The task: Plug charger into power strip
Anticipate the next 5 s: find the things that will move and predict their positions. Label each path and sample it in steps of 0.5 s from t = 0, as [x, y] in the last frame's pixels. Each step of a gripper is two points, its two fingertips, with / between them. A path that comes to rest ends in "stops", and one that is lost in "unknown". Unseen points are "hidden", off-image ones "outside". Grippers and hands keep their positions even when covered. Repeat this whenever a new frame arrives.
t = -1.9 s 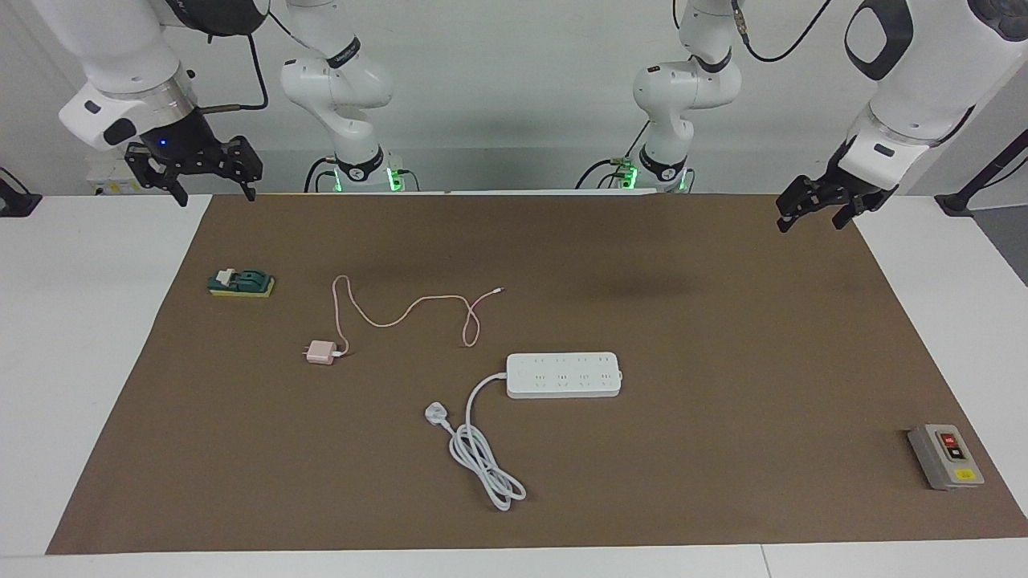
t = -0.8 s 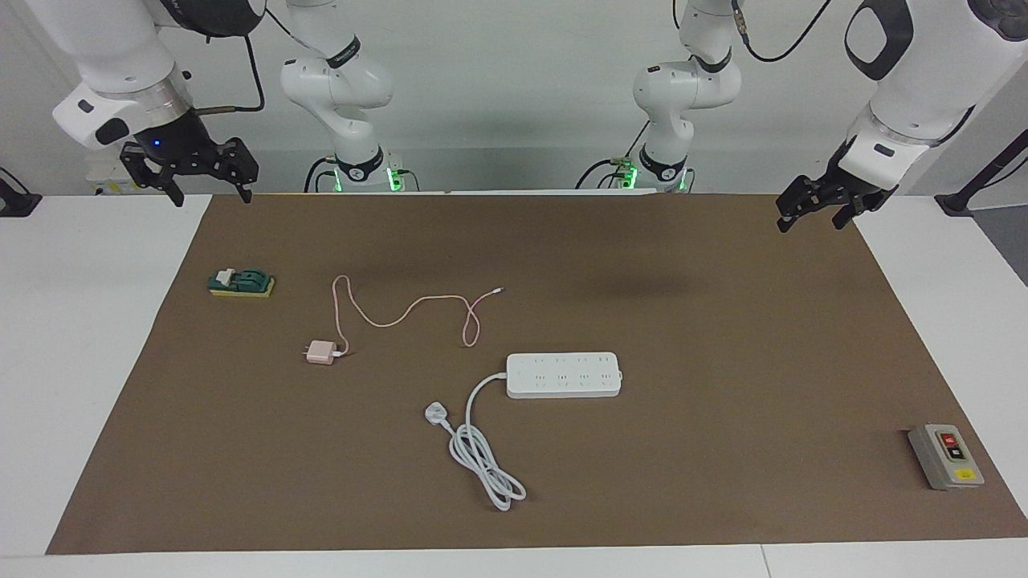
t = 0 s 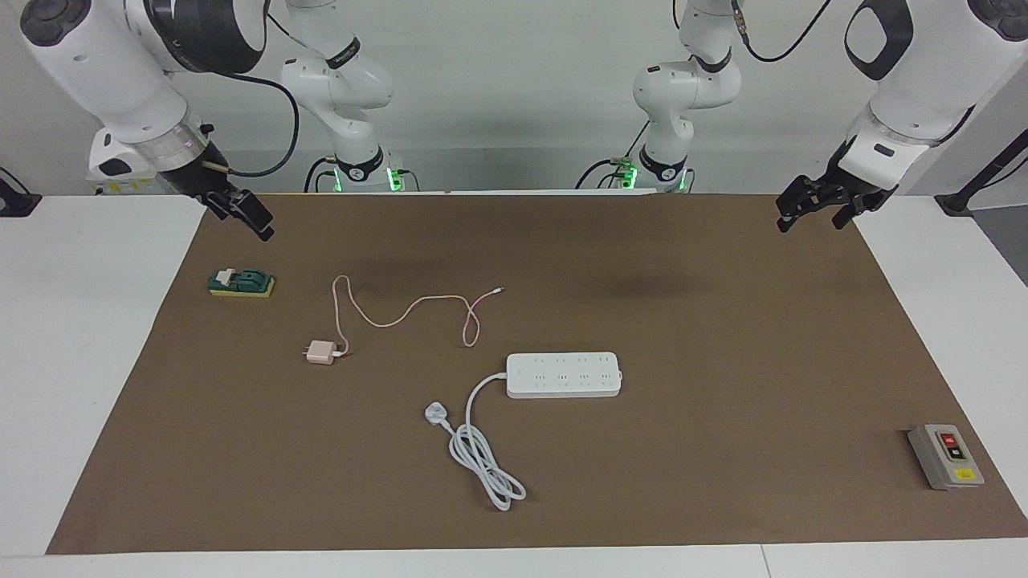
pink charger: [321, 352] [321, 352] [321, 352] [321, 352] [321, 352] [321, 352] [321, 352] [321, 352] [322, 352] [326, 349] [341, 339]
robot's left gripper: [785, 226]/[836, 222] [785, 226]/[836, 222] [785, 226]/[836, 222] [785, 226]/[836, 222] [785, 226]/[836, 222] [785, 226]/[836, 222] [781, 223]/[832, 221] [736, 227]/[778, 236] [688, 224]/[722, 244] [654, 259]/[669, 283] [616, 273]/[615, 299]
robot's right gripper: [227, 217]/[267, 236] [249, 251]/[268, 281] [277, 285]/[282, 322] [296, 308]/[294, 347] [308, 319]/[306, 358] [316, 332]/[314, 370] [321, 335]/[318, 372] [326, 338]/[323, 372] [327, 347]/[325, 366] [329, 349]/[326, 368] [344, 334]/[343, 354]

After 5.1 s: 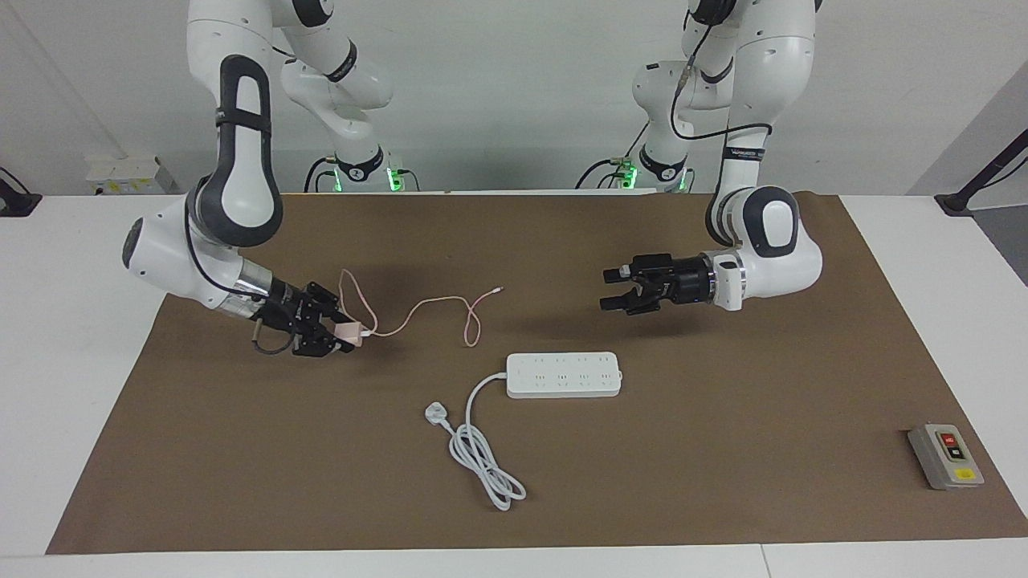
pink charger: [349, 334] [400, 315] [462, 296] [522, 280] [545, 275] stops
robot's left gripper: [607, 278]/[603, 304] [578, 270]/[572, 300] [582, 273]/[575, 303] [580, 276]/[574, 303] [573, 273]/[567, 301] [572, 272]/[565, 300] [567, 271]/[561, 299] [557, 268]/[552, 296] [548, 268]/[544, 296] stops
robot's right gripper: [354, 327]/[353, 348] [397, 310]/[395, 332] [472, 288]/[472, 311] [525, 276]/[527, 297] [548, 265]/[551, 286] [544, 274]/[546, 295] stops

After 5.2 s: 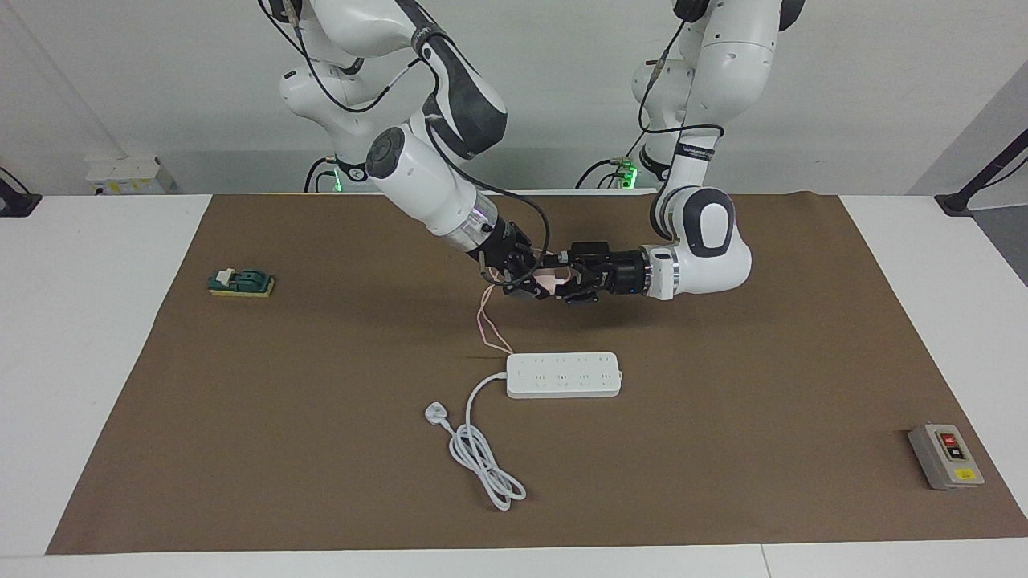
pink charger: [543, 281] [545, 281] [545, 281] [551, 286] [573, 309] [594, 332] [625, 331] [660, 323] [695, 302] [709, 302] [722, 301]
robot's left gripper: [547, 264]/[543, 291] [541, 277]/[541, 288] [541, 277]/[540, 288] [545, 280]/[545, 290] [571, 304]/[572, 313] [591, 332]/[596, 338] [624, 338]/[633, 345] [652, 321]/[665, 326] [686, 298]/[700, 299] [703, 302]/[718, 301] [711, 303]/[724, 298]
robot's right gripper: [541, 275]/[544, 295] [541, 275]/[544, 295] [541, 274]/[544, 296] [537, 262]/[543, 301] [529, 263]/[534, 304] [495, 276]/[496, 316] [444, 284]/[442, 323] [367, 274]/[378, 304] [308, 260]/[338, 276] [256, 245]/[309, 246] [234, 215]/[292, 208]

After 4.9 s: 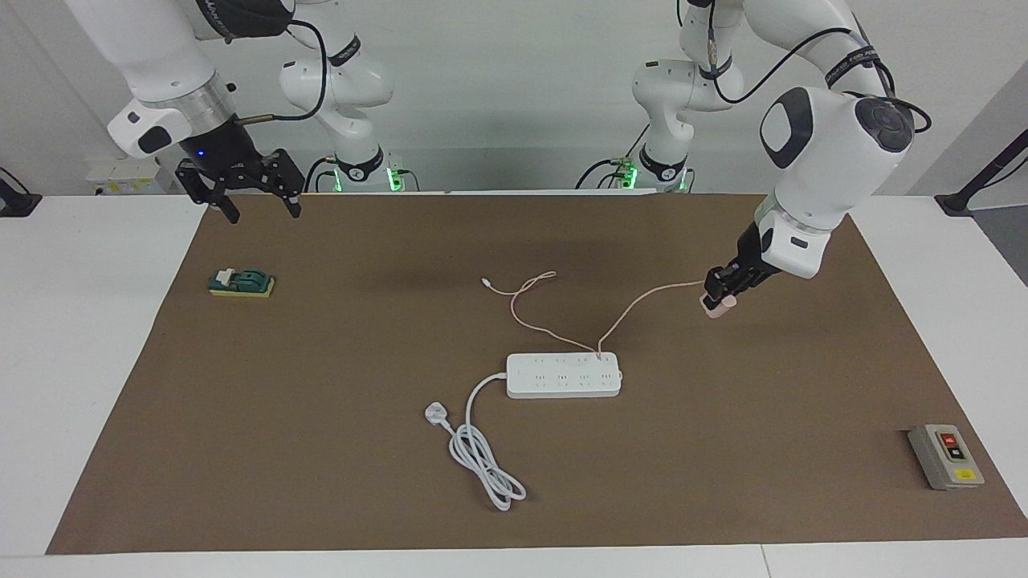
pink charger: [718, 302] [739, 297] [726, 306] [664, 301] [611, 304] [607, 324] [618, 346] [605, 347] stops
robot's left gripper: [710, 304]/[723, 300] [730, 302]/[738, 293] [729, 314]/[730, 301] [679, 312]/[675, 298] [608, 311]/[603, 297] [613, 340]/[608, 327] [622, 356]/[618, 343] [606, 357]/[604, 343] stops
robot's right gripper: [238, 219]/[295, 214] [228, 185]/[286, 179] [220, 185]/[278, 180] [217, 185]/[276, 180] [204, 187]/[265, 185] [205, 188]/[265, 186] [207, 196]/[267, 194] stops

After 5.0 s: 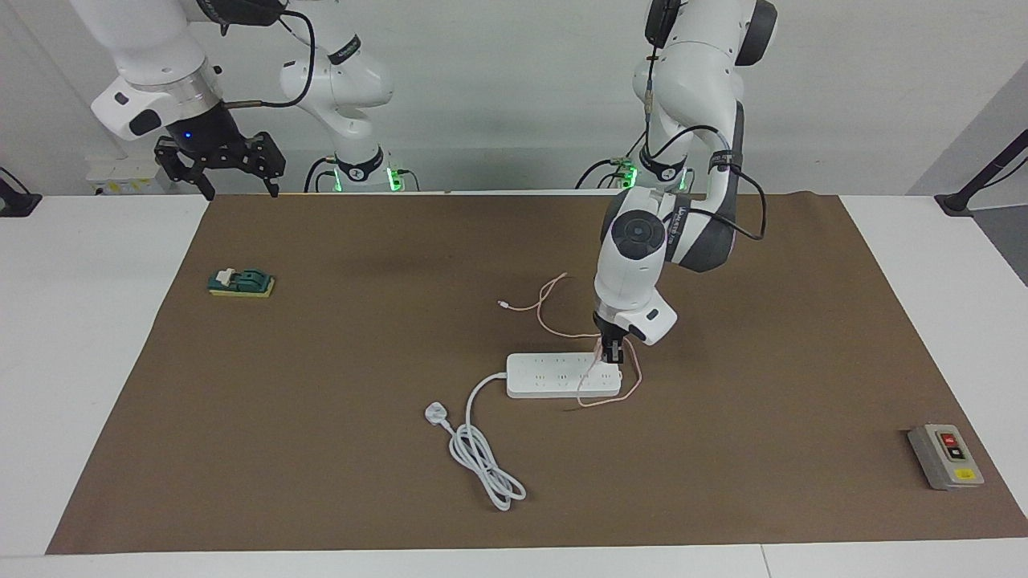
robot's left gripper: [608, 357]/[606, 344] [607, 357]/[606, 344] [607, 358]/[606, 344] [608, 358]/[606, 345] [606, 362]/[605, 348] [605, 362]/[604, 349] [597, 365]/[597, 348] [614, 353]/[613, 328] [666, 316]/[669, 292] [732, 259]/[748, 241] [783, 208]/[809, 199]

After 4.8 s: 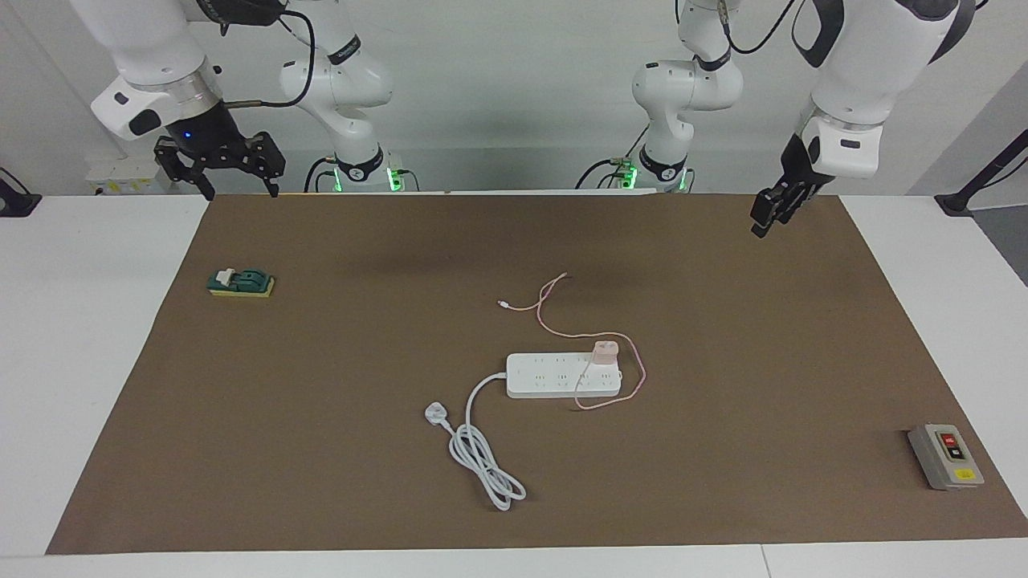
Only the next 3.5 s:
robot's left gripper: [759, 233]/[781, 219] [802, 188]/[831, 179] [789, 185]/[835, 173] [782, 193]/[829, 181] [774, 195]/[823, 187] [764, 196]/[814, 192] [776, 202]/[828, 199] [781, 204]/[833, 199]

